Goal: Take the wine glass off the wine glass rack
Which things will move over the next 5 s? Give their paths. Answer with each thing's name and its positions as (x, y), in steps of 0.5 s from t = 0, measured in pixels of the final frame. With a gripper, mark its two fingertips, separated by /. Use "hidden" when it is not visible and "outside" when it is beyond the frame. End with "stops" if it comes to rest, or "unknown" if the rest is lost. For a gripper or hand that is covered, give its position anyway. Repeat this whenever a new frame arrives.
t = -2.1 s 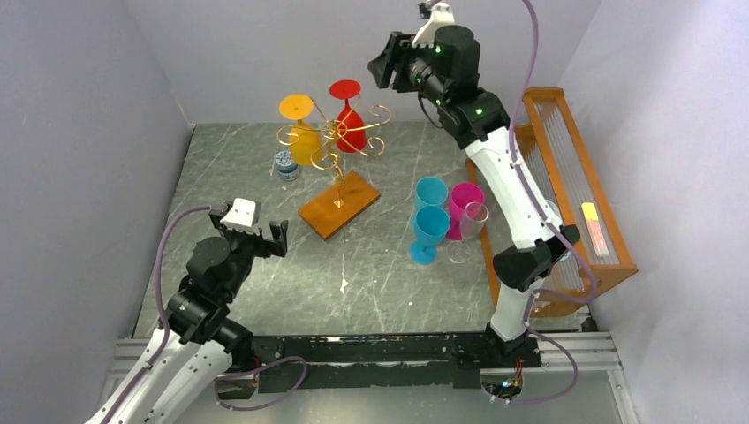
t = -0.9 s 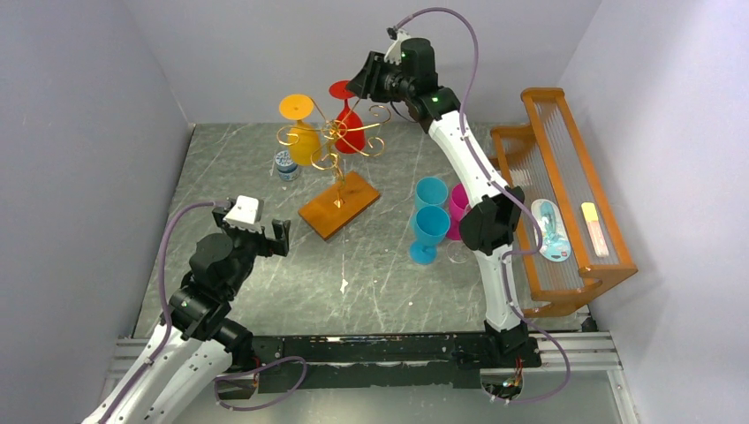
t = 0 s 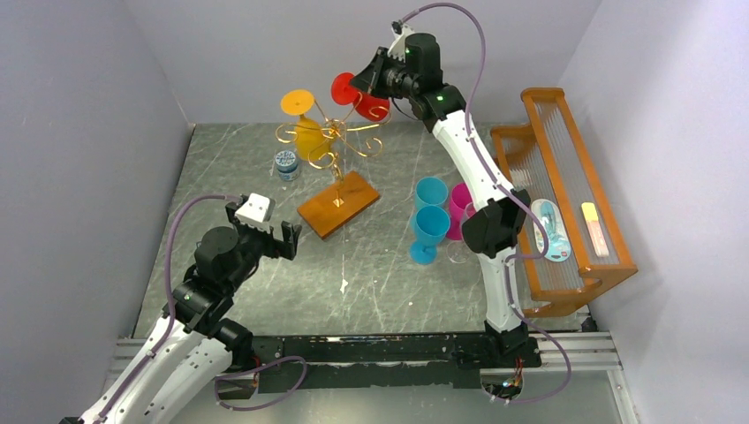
red wine glass: (363, 101) (362, 102) (361, 103) (358, 105) (349, 109) (342, 107) (339, 100) (345, 92) (368, 85) (401, 83) (424, 98)
robot's right gripper: (352, 83)/(352, 83) (354, 81)/(354, 81) (358, 82)/(358, 82) (355, 83)/(355, 83) (345, 88)/(345, 88) (339, 88)/(339, 88) (336, 78)/(336, 78) (342, 71)/(342, 71) (364, 58)/(364, 58) (399, 62)/(399, 62) (423, 83)/(423, 83)

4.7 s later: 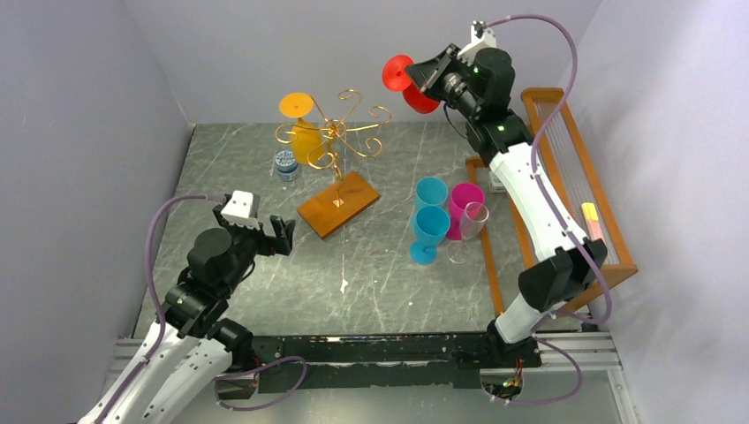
red wine glass: (413, 88) (426, 103) (424, 117) (408, 152) (379, 189) (354, 217) (347, 228) (346, 231) stops
robot's left gripper: (257, 213)/(293, 220) (257, 214)/(293, 221) (262, 215)/(295, 222) (284, 216)/(312, 225) (308, 214)/(327, 226) (320, 219)/(331, 234) (330, 233)/(336, 241) (336, 242)/(338, 247) stops
robot's right gripper: (409, 68)/(409, 68) (429, 81)/(429, 81) (424, 104)/(424, 104) (415, 146)/(415, 146) (377, 193)/(377, 193) (354, 217)/(354, 217) (348, 225)/(348, 225) (347, 227)/(347, 227) (344, 228)/(344, 228) (345, 230)/(345, 230) (345, 235)/(345, 235)

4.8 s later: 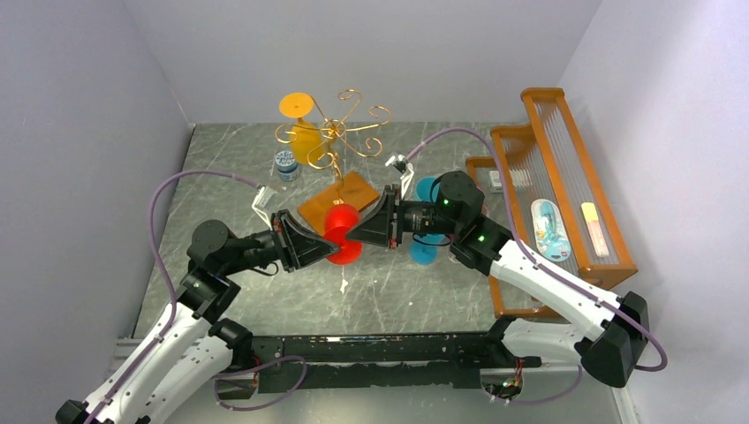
red wine glass: (342, 231) (342, 232) (343, 232) (343, 232) (344, 225) (337, 231) (340, 237) (347, 242) (351, 246) (354, 249) (355, 251)
robot's left gripper: (339, 245)/(339, 246) (339, 248)/(339, 249) (337, 252)/(339, 257) (340, 250)/(340, 253) (340, 253)/(340, 253) (331, 270)/(331, 270) (329, 283)/(329, 284) (330, 290)/(330, 291) stops
robot's right gripper: (345, 235)/(345, 235) (346, 237)/(346, 237) (349, 233)/(349, 233) (348, 234)/(348, 233) (347, 237)/(347, 236) (349, 228)/(356, 218) (359, 208)/(371, 200) (365, 203)/(373, 198) (360, 213)/(363, 210) (357, 220)/(358, 218) (351, 226)/(352, 225)

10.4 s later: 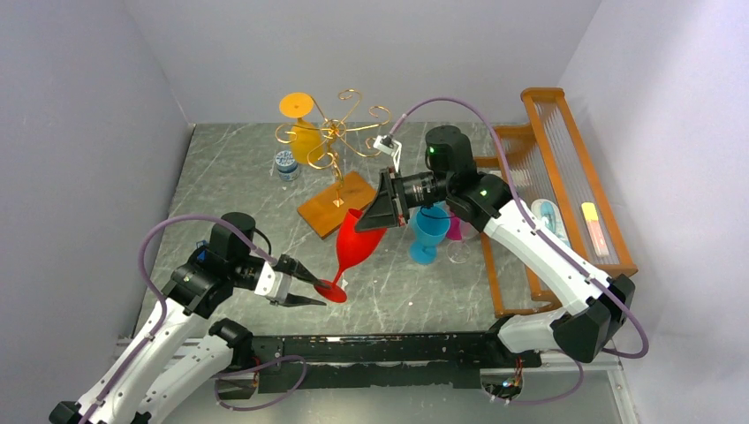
red wine glass: (356, 247) (358, 241) (361, 241) (365, 242) (372, 252) (380, 265) (405, 271) (434, 268) (431, 262) (404, 251) (383, 234)
robot's left gripper: (331, 288)/(327, 303) (330, 275)/(325, 300) (306, 226)/(323, 265) (268, 208)/(302, 225) (246, 214)/(283, 216) (239, 217)/(276, 217) stops
robot's right gripper: (355, 227)/(355, 227) (358, 222)/(358, 222) (371, 221)/(371, 221) (365, 229)/(365, 229) (370, 246)/(370, 246) (376, 260)/(376, 260) (398, 268)/(398, 268) (430, 259)/(430, 259) (429, 256)/(429, 256) (396, 251)/(396, 251) (371, 229)/(371, 229)

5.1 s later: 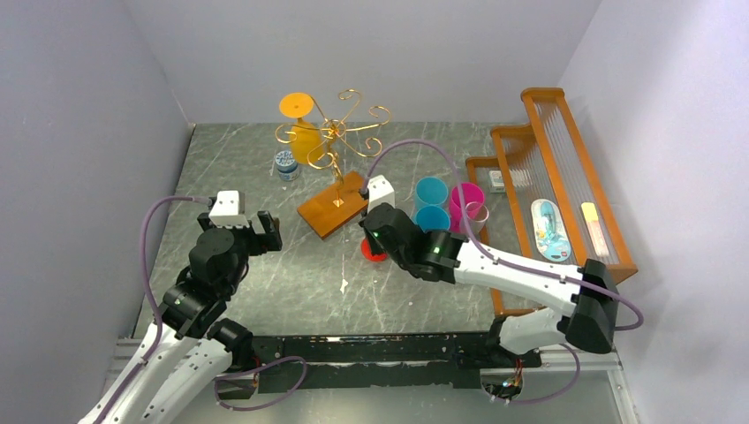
robot's left gripper: (238, 219)/(276, 218) (238, 219)/(276, 218) (238, 219)/(276, 218) (240, 219)/(278, 219) (240, 219)/(277, 219) (241, 219)/(279, 219) (241, 219)/(279, 219) (246, 196)/(285, 196) (218, 147)/(252, 138) (257, 105)/(275, 95) (281, 102)/(289, 96)
robot's right gripper: (368, 227)/(368, 227) (376, 212)/(376, 212) (376, 215)/(376, 215) (373, 216)/(376, 215) (374, 217)/(377, 215) (370, 214)/(374, 212) (373, 212)/(383, 208) (379, 215)/(396, 211) (383, 214)/(403, 209) stops

